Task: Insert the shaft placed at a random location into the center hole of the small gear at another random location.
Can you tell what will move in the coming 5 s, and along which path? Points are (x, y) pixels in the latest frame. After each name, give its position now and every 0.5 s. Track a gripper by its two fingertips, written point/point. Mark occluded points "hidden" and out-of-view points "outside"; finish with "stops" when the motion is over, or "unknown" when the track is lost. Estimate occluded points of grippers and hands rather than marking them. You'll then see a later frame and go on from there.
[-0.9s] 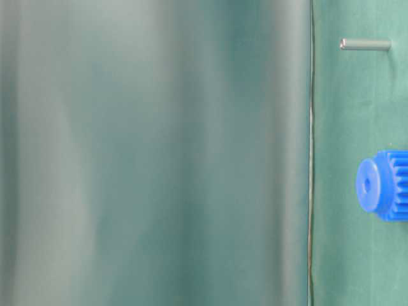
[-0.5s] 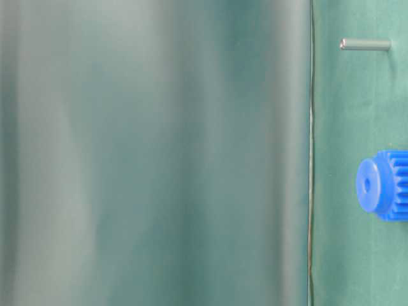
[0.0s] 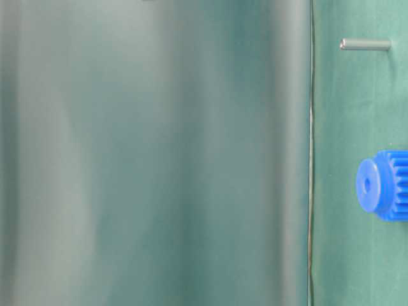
silver metal shaft: (365, 45) (365, 45) (365, 45) (365, 45) (348, 46) (331, 53) (312, 62) (314, 121) (318, 185) (322, 187) (348, 187)
black robot gripper: outside (266, 43)/(257, 42) (337, 49)/(320, 44) (345, 53)/(338, 50) (326, 54)/(322, 51) (308, 60)/(304, 57) (289, 69)/(286, 65) (291, 129)/(287, 125) (294, 193)/(290, 188) (297, 197)/(294, 192) (324, 198)/(319, 193)

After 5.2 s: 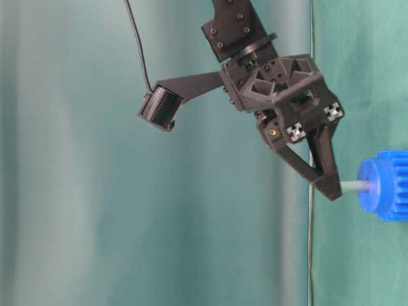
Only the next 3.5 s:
silver metal shaft: (358, 187) (378, 186) (388, 187) stops
black robot gripper: (334, 198)/(330, 193) (354, 197)/(350, 192) (363, 200)/(358, 195) (361, 201)/(355, 194) (345, 201)/(333, 186) (297, 185)/(286, 173) (266, 139)/(258, 132) (247, 97)/(241, 94)

